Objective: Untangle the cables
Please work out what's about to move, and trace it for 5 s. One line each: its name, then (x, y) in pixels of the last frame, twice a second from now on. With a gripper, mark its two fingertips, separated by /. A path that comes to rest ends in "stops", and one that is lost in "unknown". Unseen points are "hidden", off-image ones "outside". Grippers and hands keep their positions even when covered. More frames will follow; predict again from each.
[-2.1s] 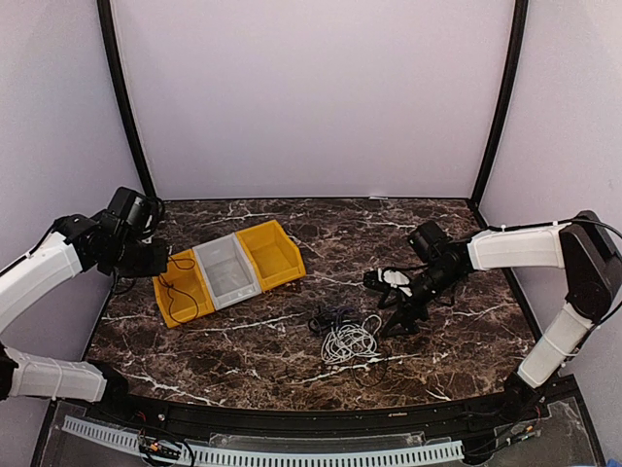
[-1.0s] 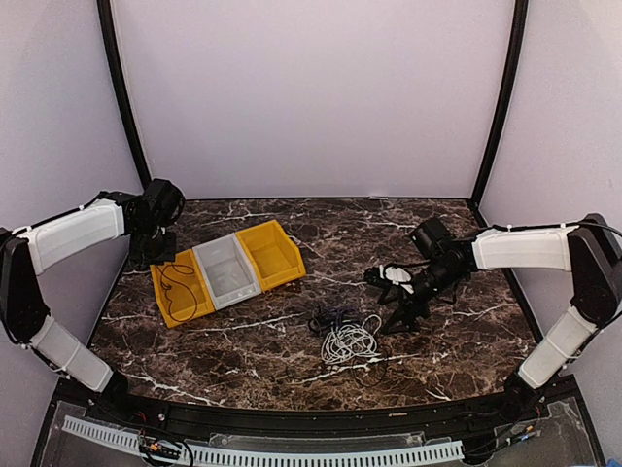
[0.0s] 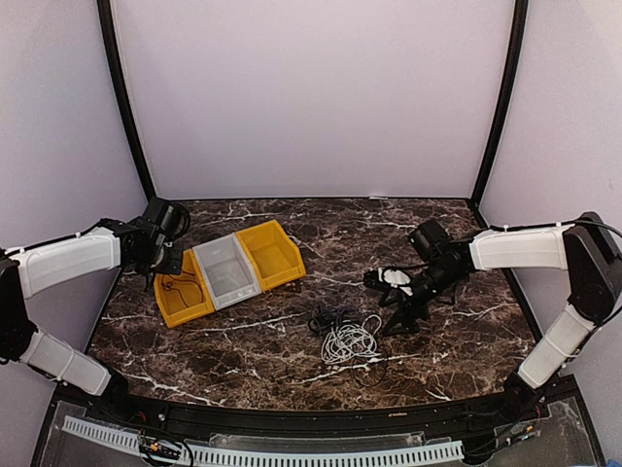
robot's left gripper: (166, 260)/(166, 260) (174, 286)/(174, 286) (166, 284)/(181, 286) (139, 254)/(177, 259) (155, 211)/(194, 216) (206, 176)/(236, 183) (282, 251)/(291, 260) (308, 289)/(315, 302) (321, 329)/(325, 342) (319, 366)/(323, 383) (316, 377)/(316, 377)
robot's right gripper: (383, 334)/(381, 306) (383, 336)/(381, 308) (383, 336)/(381, 308) (383, 306)/(381, 275) (392, 241)/(407, 208) (404, 248)/(415, 227) (390, 307)/(393, 290) (379, 323)/(380, 310) (377, 322)/(378, 310) (379, 316)/(380, 302) (380, 318)/(381, 303)

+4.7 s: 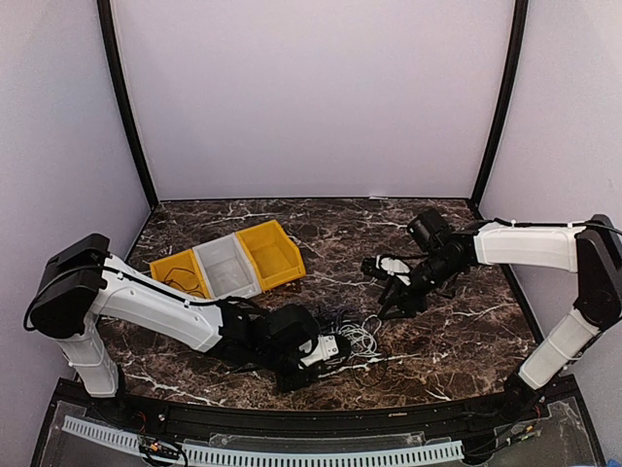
thin black cable: (350, 364) (350, 362) (345, 350) (320, 319) (250, 206) (111, 173) (220, 170) (169, 210) (182, 241) (178, 268) (185, 277)
robot's left gripper: (314, 370)/(317, 382) (313, 364)/(313, 365) (315, 312)/(315, 312) (300, 281)/(300, 281) (186, 113)/(187, 113) (100, 48)/(100, 48) (150, 83)/(151, 83) (160, 99)/(161, 99) (154, 142)/(154, 142) (150, 187)/(151, 187) (154, 244)/(154, 244)
robot's right gripper: (379, 318)/(380, 303) (381, 313)/(379, 293) (343, 315)/(338, 289) (319, 331)/(317, 323) (324, 337)/(323, 332) (333, 326)/(333, 320) (358, 276)/(354, 257) (388, 274)/(389, 255) (390, 284)/(394, 264) (390, 286)/(393, 266) (389, 292)/(392, 272)

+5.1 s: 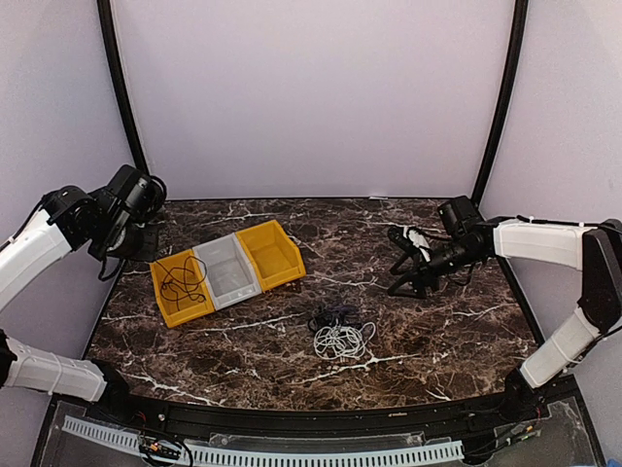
thin black cable: (183, 277) (181, 279) (181, 283) (182, 287) (182, 289) (182, 287) (182, 289) (181, 292) (181, 291) (180, 288) (181, 285)
robot's left gripper: (144, 245)/(144, 245) (130, 235)/(130, 235) (166, 261)/(166, 261) (190, 277)/(190, 277) (190, 285)/(193, 286) (171, 266)/(189, 268) (194, 283)/(209, 282) (200, 304)/(201, 304) (190, 297)/(190, 297) (179, 280)/(192, 280) (225, 264)/(239, 266)

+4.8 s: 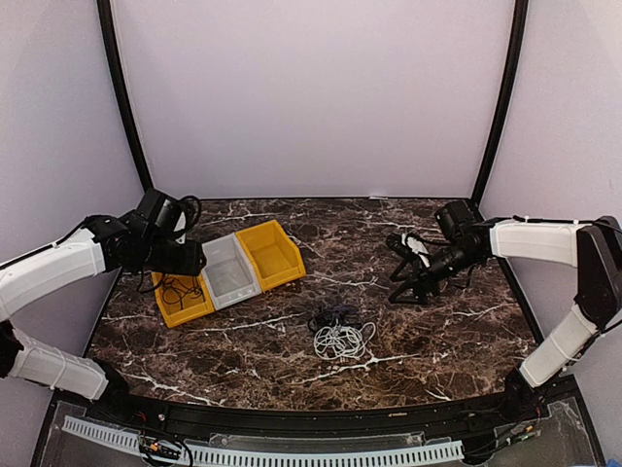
thick black cable: (329, 320) (329, 320) (329, 320) (329, 320) (327, 318) (317, 314) (281, 292) (227, 256) (268, 266) (287, 289) (301, 294)
white cable bundle: (343, 341) (343, 341) (343, 341) (343, 341) (342, 343) (338, 342) (348, 330) (369, 308) (398, 303) stops
thin dark purple cable: (337, 313) (337, 313) (337, 313) (337, 313) (334, 311) (323, 307) (293, 278) (253, 229) (264, 248) (289, 257) (311, 247)
robot's left gripper: (190, 262)/(206, 263) (273, 299)/(286, 303) (301, 320)/(311, 321) (311, 325)/(318, 325) (311, 327)/(312, 327) (301, 319)/(301, 319) (273, 290)/(274, 290) (212, 196)/(213, 196) (237, 209)/(238, 209) (279, 247)/(280, 247) (302, 255)/(303, 255)
robot's right gripper: (391, 300)/(392, 279) (389, 303)/(391, 283) (388, 306)/(390, 286) (387, 308)/(390, 288) (373, 310)/(374, 284) (331, 352)/(329, 317) (338, 337)/(339, 324) (372, 315)/(375, 306) (397, 308)/(403, 293) (371, 281)/(373, 255) (327, 280)/(328, 257)

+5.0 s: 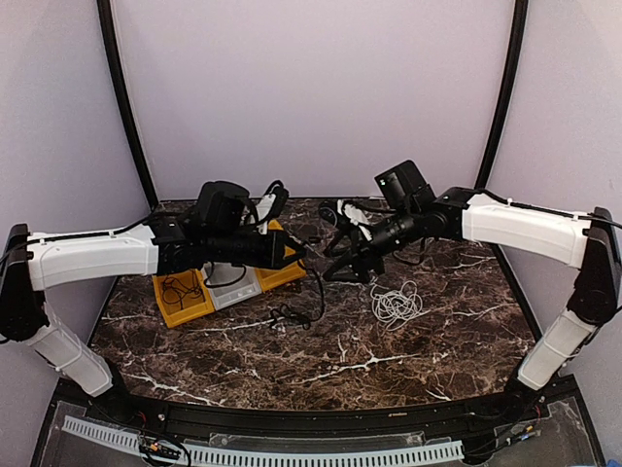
thick black cable: (302, 295) (304, 297) (300, 279) (286, 222) (245, 212) (211, 165) (85, 180) (134, 204) (157, 213) (157, 232) (173, 267)
thin dark purple cable: (313, 246) (323, 231) (349, 241) (372, 284) (371, 290) stops
robot's left gripper: (304, 253)/(305, 253) (312, 254)/(312, 254) (280, 291)/(280, 291) (228, 168)/(228, 168) (180, 123)/(180, 123) (81, 37)/(82, 37) (68, 55)/(69, 55) (100, 91)/(101, 91) (112, 72)/(113, 72) (106, 67)/(107, 67) (148, 190)/(148, 190)
robot's right gripper: (325, 278)/(325, 255) (316, 259)/(316, 259) (369, 251)/(370, 251) (400, 297)/(400, 297) (404, 300)/(404, 300) (405, 301)/(405, 300) (400, 306)/(407, 292) (395, 276)/(408, 244) (396, 283)/(409, 251) (393, 303)/(405, 271) (392, 310)/(404, 278)

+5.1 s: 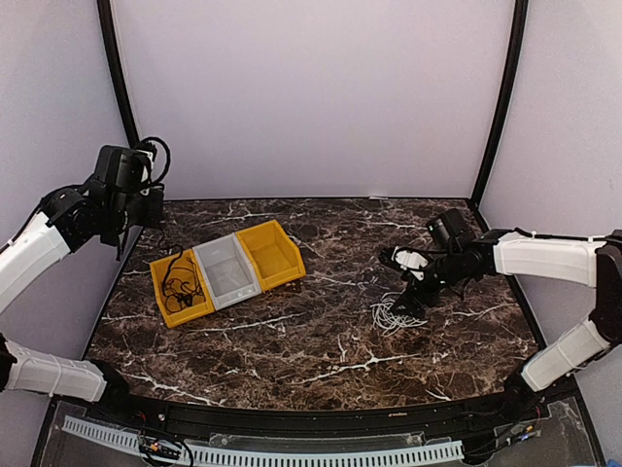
thick black cable: (175, 272) (178, 285) (179, 291) (179, 294) (179, 293) (181, 291) stops
thin dark purple cable: (368, 291) (368, 291) (368, 291) (368, 291) (368, 291) (368, 291) (368, 291) (368, 291) (368, 291) (369, 288) (378, 275)
robot's left gripper: (150, 199)/(150, 199) (170, 246)/(171, 246) (188, 281)/(189, 281) (183, 288)/(184, 288) (179, 300)/(180, 300) (173, 280)/(191, 281) (189, 233)/(204, 232) (278, 243)/(291, 246) (313, 290)/(326, 294) (332, 280)/(351, 288) (364, 264)/(380, 273)
robot's right gripper: (392, 310)/(403, 279) (391, 313)/(402, 283) (392, 316)/(402, 285) (392, 316)/(403, 286) (392, 317)/(403, 286) (392, 317)/(402, 286) (396, 298)/(409, 268) (395, 269)/(407, 245) (392, 291)/(397, 277) (387, 278)/(387, 277) (390, 254)/(390, 254)

